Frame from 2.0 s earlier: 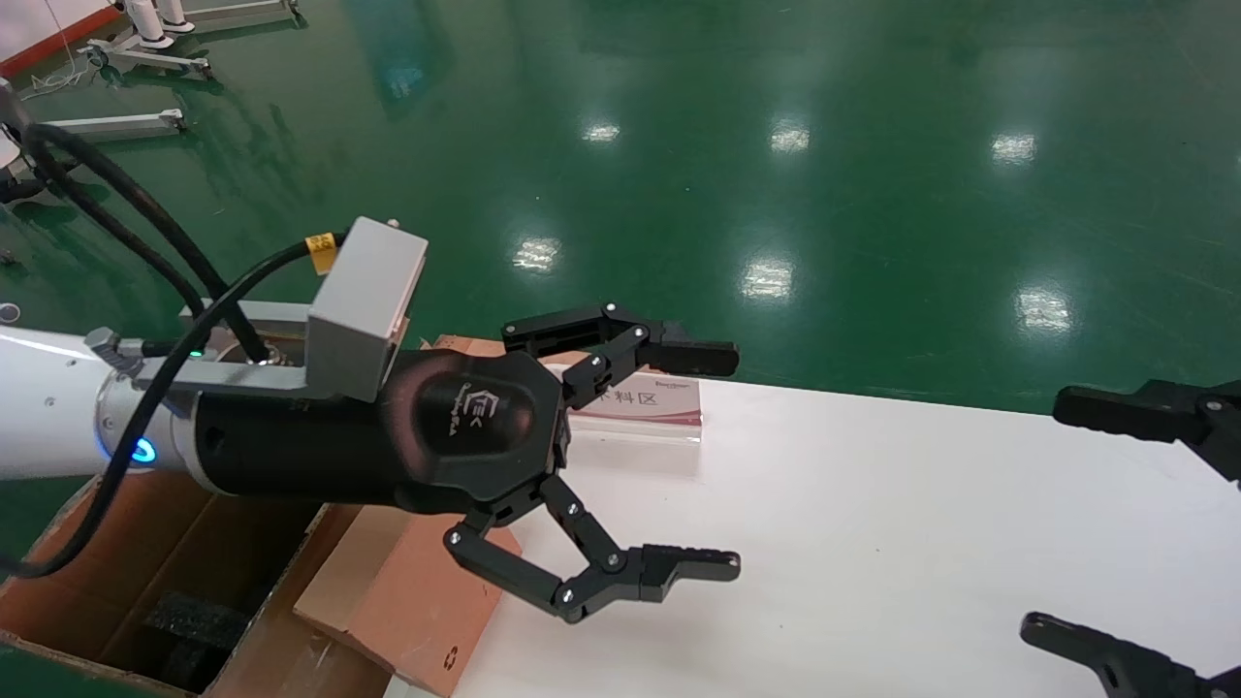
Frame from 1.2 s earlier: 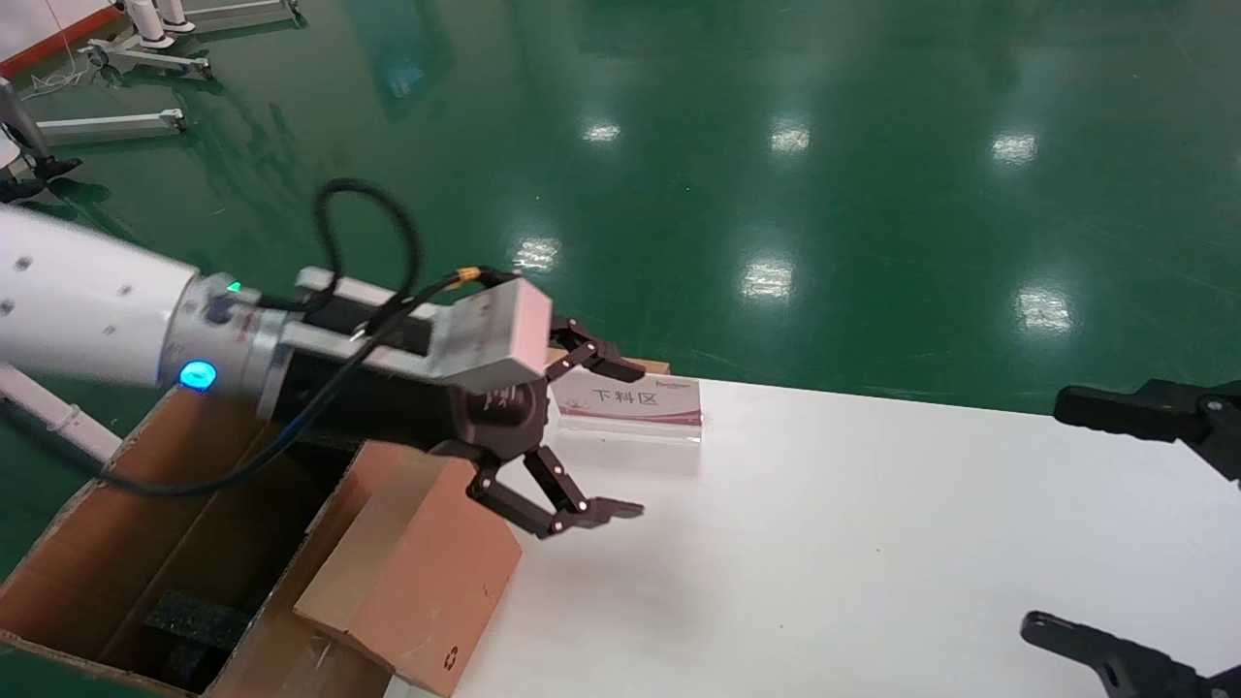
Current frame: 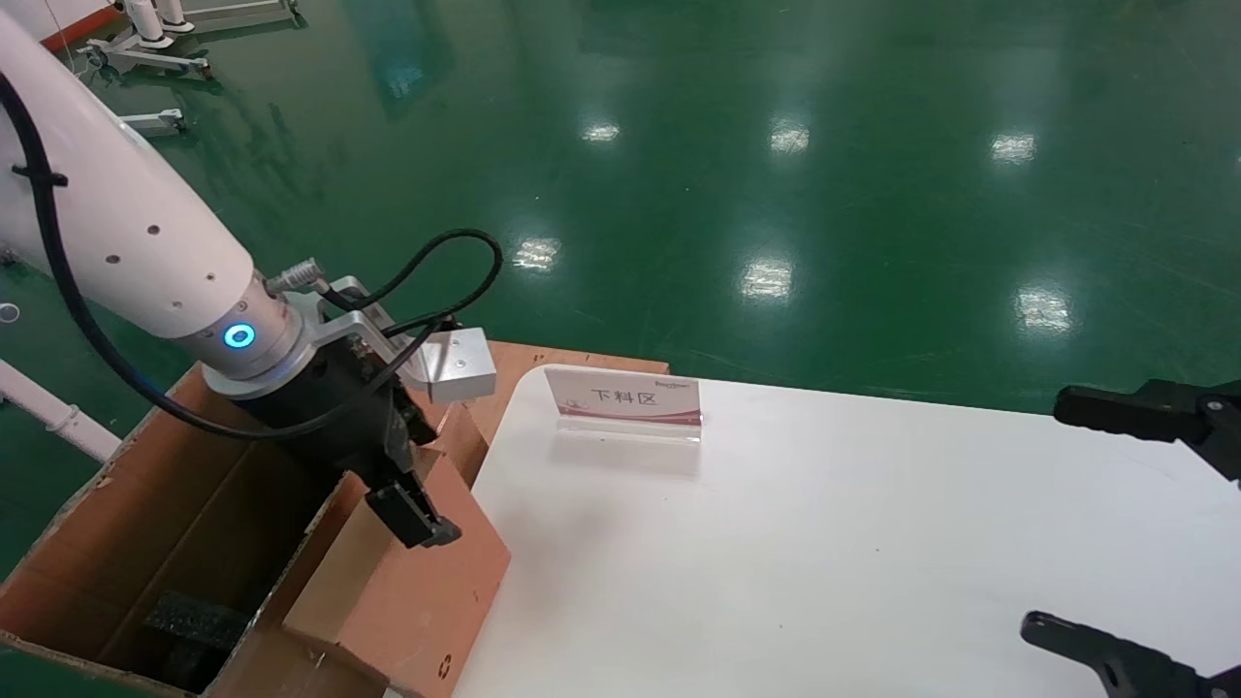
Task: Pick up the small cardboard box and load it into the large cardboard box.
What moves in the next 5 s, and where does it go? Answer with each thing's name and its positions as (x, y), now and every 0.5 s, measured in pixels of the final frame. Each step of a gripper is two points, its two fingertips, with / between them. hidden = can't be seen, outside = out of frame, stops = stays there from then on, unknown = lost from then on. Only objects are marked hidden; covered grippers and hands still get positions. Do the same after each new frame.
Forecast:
small cardboard box: (399, 576) (393, 579) (390, 582) (390, 582) (390, 582) (390, 582) (392, 580) (400, 571) (379, 436) (311, 208) (255, 316)
robot's left gripper: (466, 535)/(458, 453) (428, 546)/(412, 465) (395, 570)/(369, 491) (381, 621)/(352, 541) (379, 646)/(352, 566) (379, 645)/(353, 566) (378, 640)/(355, 572) (377, 625)/(364, 585) (382, 481)/(370, 453) (218, 286)/(197, 260) (73, 425)/(54, 400)
robot's right gripper: (1186, 659)/(1203, 445) (1186, 659)/(1203, 445) (1186, 659)/(1203, 445) (1186, 659)/(1203, 445) (1187, 659)/(1204, 445) (1185, 657)/(1202, 446) (1168, 632)/(1184, 456) (1142, 580)/(1153, 484) (1136, 540)/(1139, 514) (1136, 532)/(1137, 522) (1136, 542)/(1139, 513)

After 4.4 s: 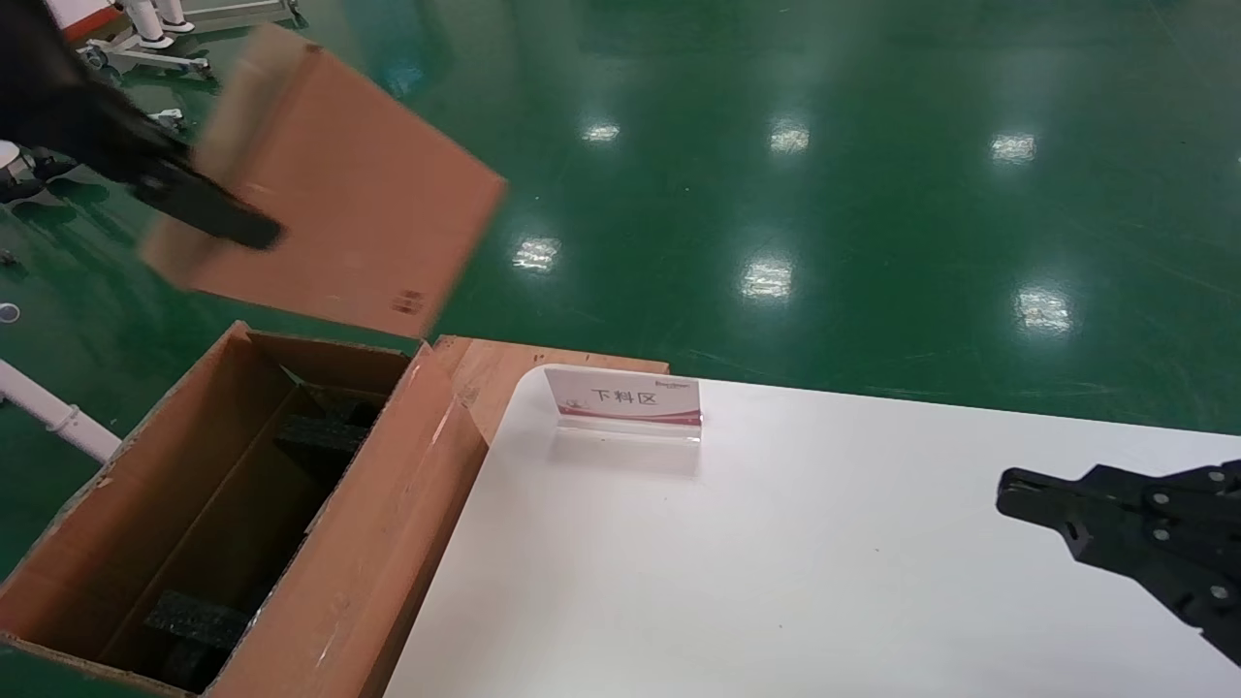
small cardboard box: (322, 186) (266, 294) (211, 402) (155, 510) (152, 510) (161, 498) (173, 489) (178, 494) (189, 503) (221, 524) (253, 546)
robot's left gripper: (267, 292)/(248, 266) (76, 393)/(55, 367) (109, 504)/(90, 482) (137, 537)/(117, 518) (138, 536)/(117, 519) (148, 508)/(127, 491) (163, 490)/(143, 474) (170, 497)/(149, 482) (174, 506)/(153, 491) stops
robot's right gripper: (1136, 532)/(1137, 522) (1136, 538)/(1138, 516) (1141, 575)/(1151, 487) (1167, 630)/(1183, 456) (1185, 656)/(1202, 446) stops

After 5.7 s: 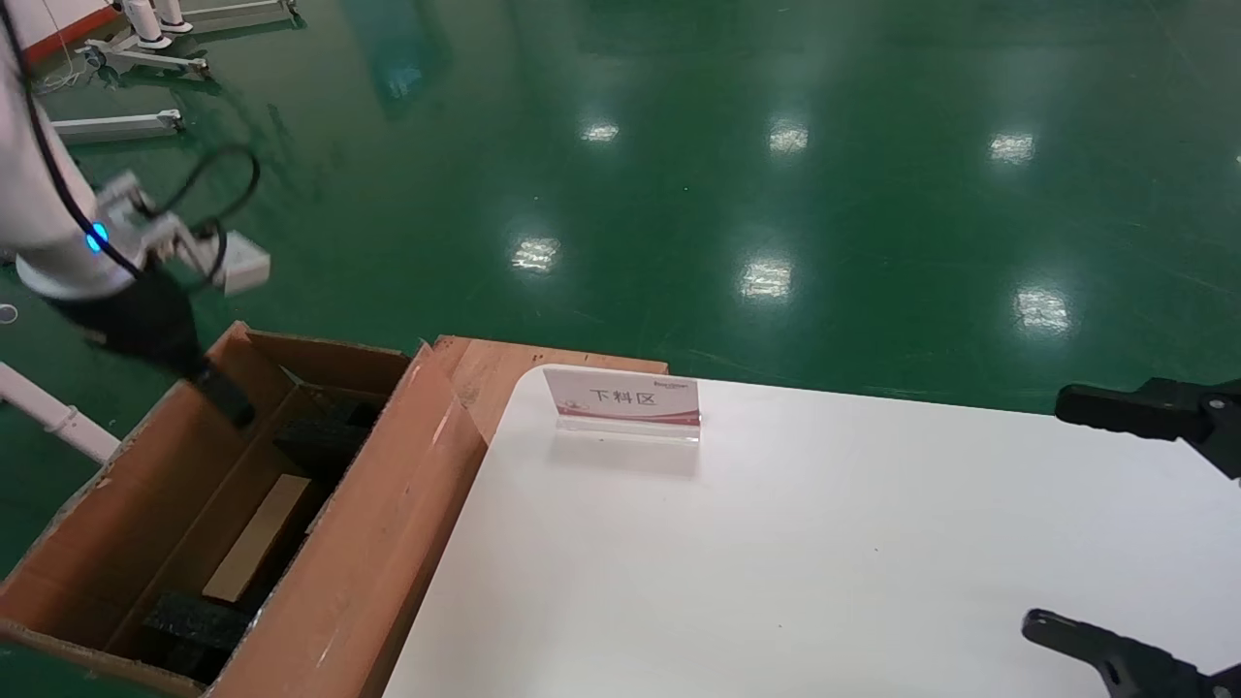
robot's left gripper: (276, 429)/(231, 389) (394, 413)/(359, 367) (559, 509)/(541, 451) (704, 590)/(698, 503) (778, 613)/(782, 482) (750, 594)/(760, 413) (730, 589)/(739, 396) (736, 591)/(745, 401) stops
robot's right gripper: (1188, 658)/(1205, 444) (1188, 657)/(1205, 444) (1188, 657)/(1205, 444) (1188, 657)/(1205, 444) (1188, 657)/(1205, 444) (1188, 657)/(1205, 444) (1187, 656)/(1205, 444) (1175, 638)/(1192, 451) (1150, 596)/(1164, 472) (1153, 602)/(1168, 468) (1176, 641)/(1194, 450)

